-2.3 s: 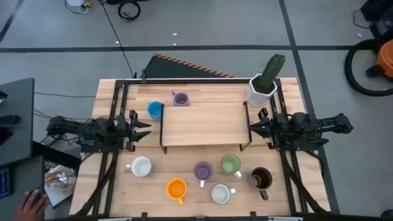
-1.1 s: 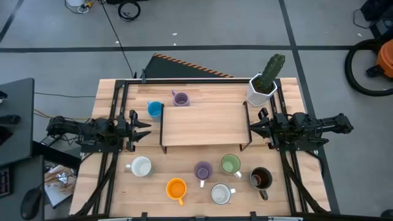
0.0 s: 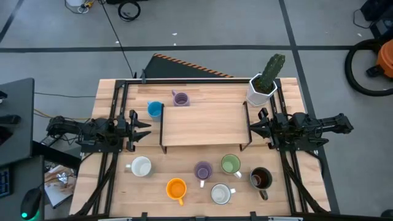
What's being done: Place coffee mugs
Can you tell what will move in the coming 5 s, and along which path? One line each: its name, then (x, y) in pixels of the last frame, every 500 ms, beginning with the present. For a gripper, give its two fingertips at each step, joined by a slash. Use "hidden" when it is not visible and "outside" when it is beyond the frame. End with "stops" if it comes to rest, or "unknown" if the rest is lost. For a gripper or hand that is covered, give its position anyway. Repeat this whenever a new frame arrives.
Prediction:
robot's left gripper: (152, 126)/(151, 132) (149, 123)/(148, 129) (146, 120)/(146, 126) (145, 119)/(145, 125) (147, 120)/(147, 126) (146, 117)/(146, 123) (141, 107)/(143, 112) (147, 111)/(149, 117) (153, 118)/(154, 124) (152, 127)/(152, 133) (152, 129)/(152, 135)
robot's right gripper: (250, 128)/(249, 125) (251, 124)/(251, 122) (259, 118)/(258, 116) (261, 109)/(260, 107) (249, 104)/(250, 102) (237, 105)/(237, 103) (236, 99)/(237, 97) (228, 110)/(229, 107) (220, 133)/(221, 130) (222, 152)/(222, 149) (229, 170)/(230, 167)

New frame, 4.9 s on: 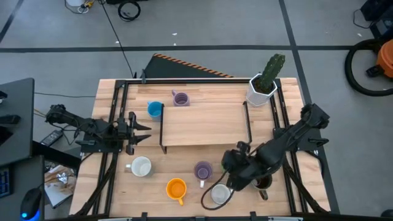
dark gray mug: (260, 180) (260, 180) (260, 180) (260, 180) (261, 180) (262, 178) (265, 172) (250, 155) (231, 126) (227, 113) (224, 109)
robot's right gripper: (227, 168)/(228, 165) (236, 169)/(239, 164) (249, 178)/(256, 171) (251, 185)/(258, 181) (252, 187)/(257, 185) (256, 185)/(257, 184) (258, 177)/(260, 176) (246, 159)/(247, 158) (233, 133)/(234, 132) (231, 120)/(231, 118) (231, 114)/(230, 112)

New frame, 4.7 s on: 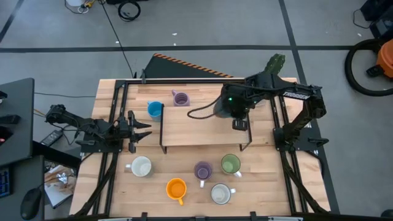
robot's right gripper: (231, 116)/(231, 114) (232, 116)/(231, 114) (235, 114)/(233, 113) (236, 115)/(234, 114) (234, 115)/(230, 112) (232, 115)/(226, 111) (230, 115)/(226, 109) (222, 120)/(222, 112) (217, 123)/(217, 116) (218, 124)/(218, 118) (221, 123)/(221, 120)

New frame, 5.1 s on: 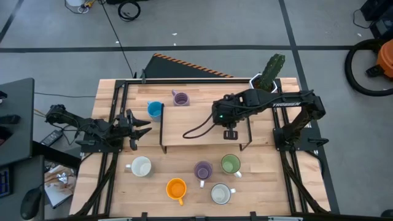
dark gray mug: (223, 111) (233, 105) (232, 103) (232, 102) (235, 105) stops
robot's right gripper: (223, 122)/(223, 120) (233, 117)/(233, 115) (236, 113)/(236, 111) (233, 113)/(233, 111) (236, 116)/(236, 114) (237, 116)/(236, 114) (237, 115)/(236, 113) (237, 114)/(237, 112) (238, 115)/(237, 112) (238, 116)/(238, 110) (237, 115)/(236, 106)

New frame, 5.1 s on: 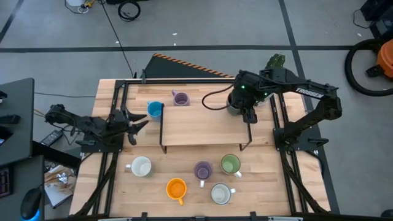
robot's left gripper: (148, 116)/(149, 121) (142, 113)/(144, 118) (142, 108)/(145, 112) (147, 100)/(149, 105) (148, 103)/(149, 108) (148, 109)/(149, 114) (151, 112)/(150, 116) (154, 110)/(153, 114) (151, 108)/(152, 112) (153, 112)/(153, 117) (153, 113)/(153, 117)

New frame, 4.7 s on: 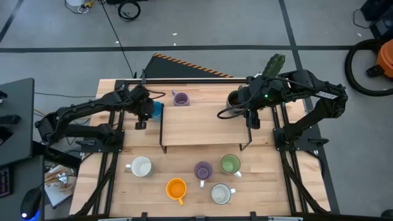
blue mug: (155, 110) (152, 110) (159, 102) (165, 94) (173, 90) (187, 100) (199, 107) (205, 106) (209, 106) stops
robot's left gripper: (153, 114)/(153, 118) (152, 115)/(152, 116) (151, 111)/(151, 112) (153, 89)/(153, 90) (171, 98)/(171, 99) (185, 104)/(185, 105) (192, 119)/(191, 120) (199, 113)/(198, 114) (204, 113)/(203, 114) stops

